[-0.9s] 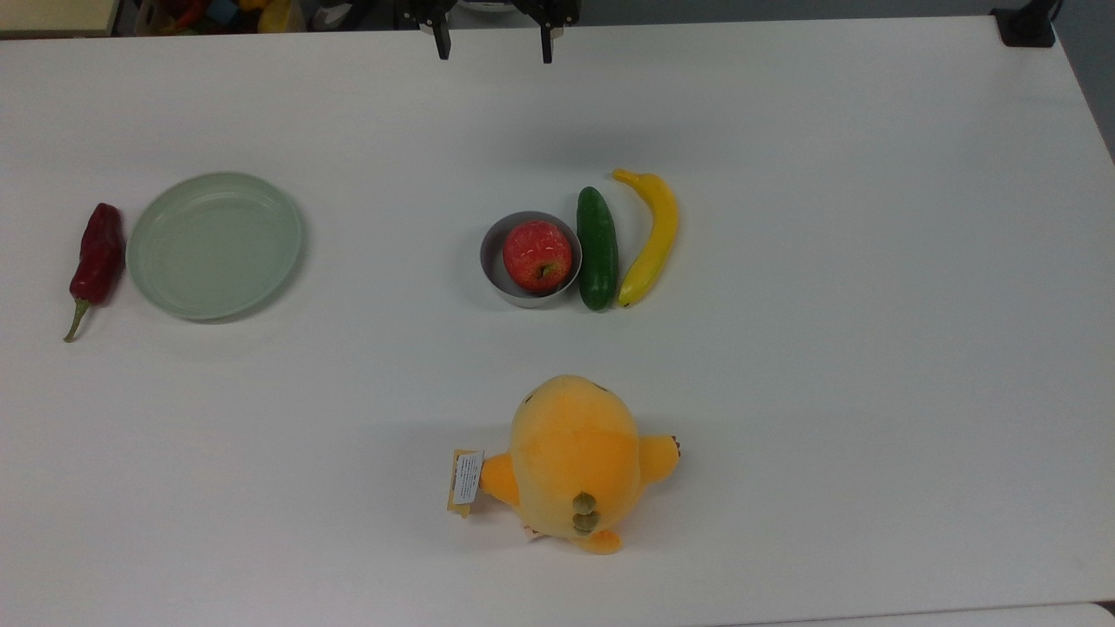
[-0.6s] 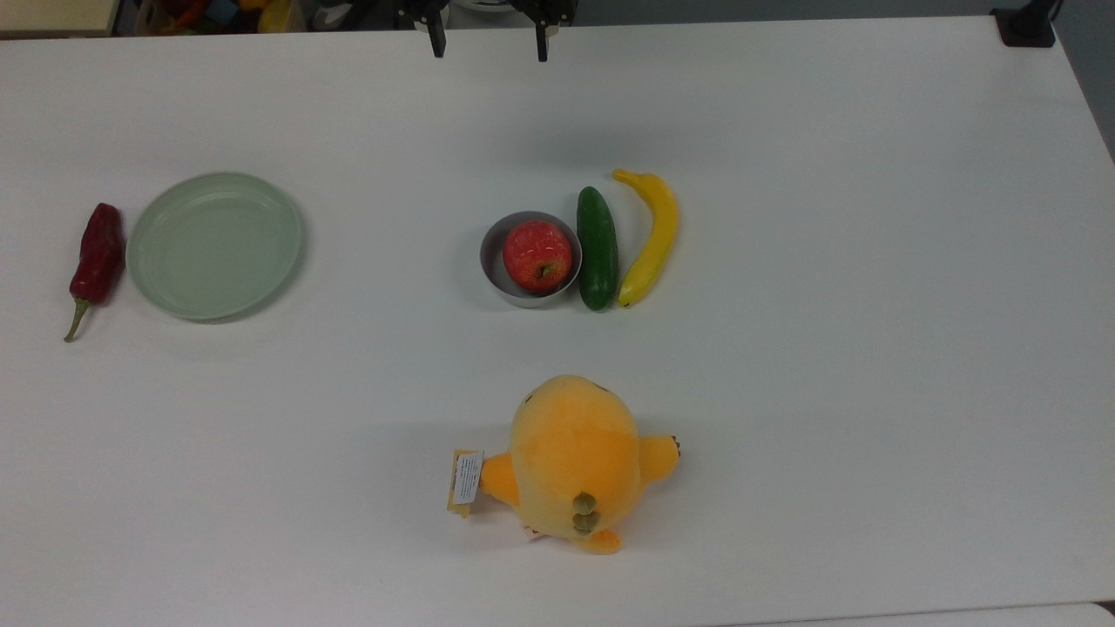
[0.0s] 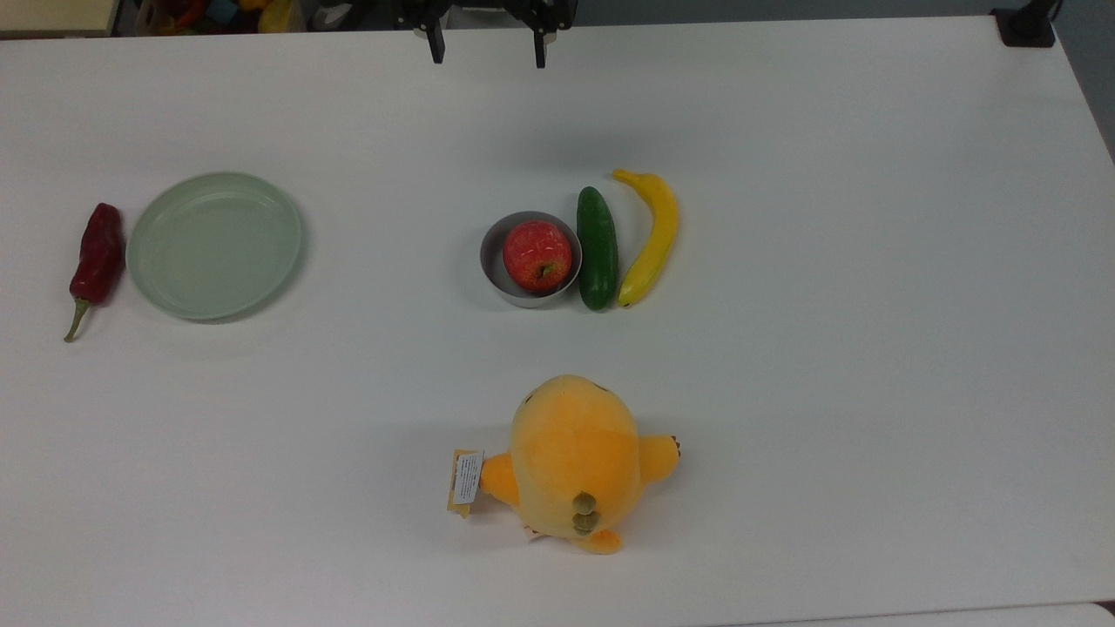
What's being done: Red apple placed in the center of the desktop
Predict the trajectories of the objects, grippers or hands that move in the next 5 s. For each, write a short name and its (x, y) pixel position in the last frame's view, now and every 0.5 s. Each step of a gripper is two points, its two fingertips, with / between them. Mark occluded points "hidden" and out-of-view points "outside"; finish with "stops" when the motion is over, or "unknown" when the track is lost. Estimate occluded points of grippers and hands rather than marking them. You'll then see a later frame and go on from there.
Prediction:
red apple: (537, 256) (537, 256) (537, 256) (537, 256) (537, 256) (535, 261) (532, 262) (509, 186) (494, 147) (491, 169) (474, 182)
gripper: (445, 61)/(535, 61) (448, 124)/(534, 126) (472, 178)/(554, 175) (497, 227)/(572, 215) (506, 249)/(578, 235) (513, 265)/(568, 252) (512, 264)/(567, 252) (491, 197)/(548, 182) (459, 145)/(512, 124) (470, 179)/(522, 159) (455, 192)/(507, 174)

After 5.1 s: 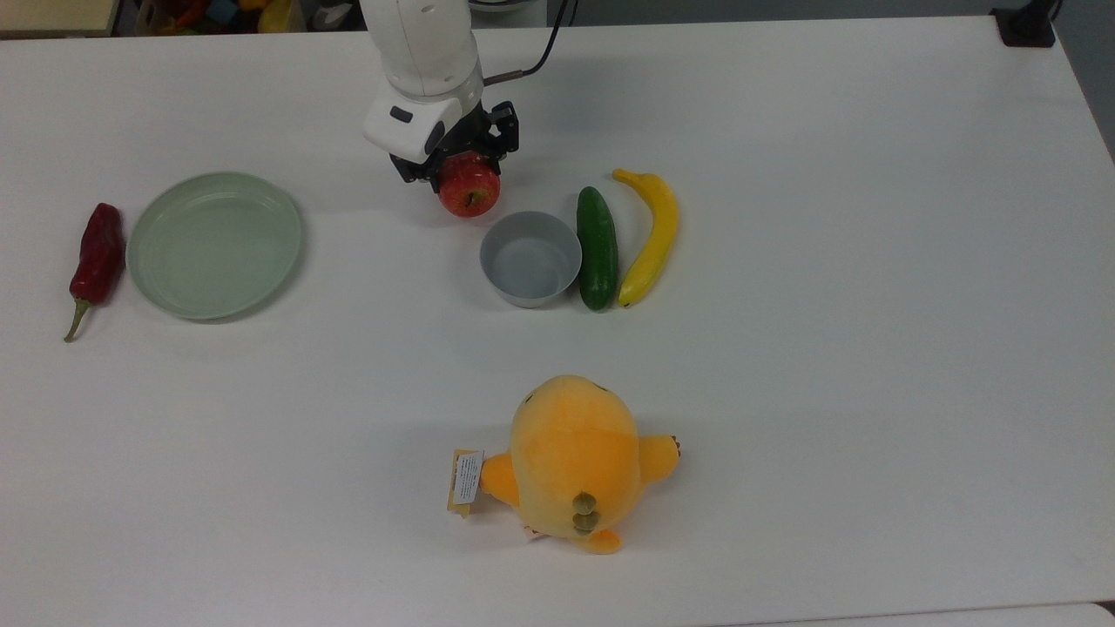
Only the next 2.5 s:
gripper: (447, 193)/(499, 175) (445, 196)/(497, 179) (435, 196)/(502, 174) (405, 155)/(483, 143) (417, 117)/(506, 112) (413, 76)/(505, 71)

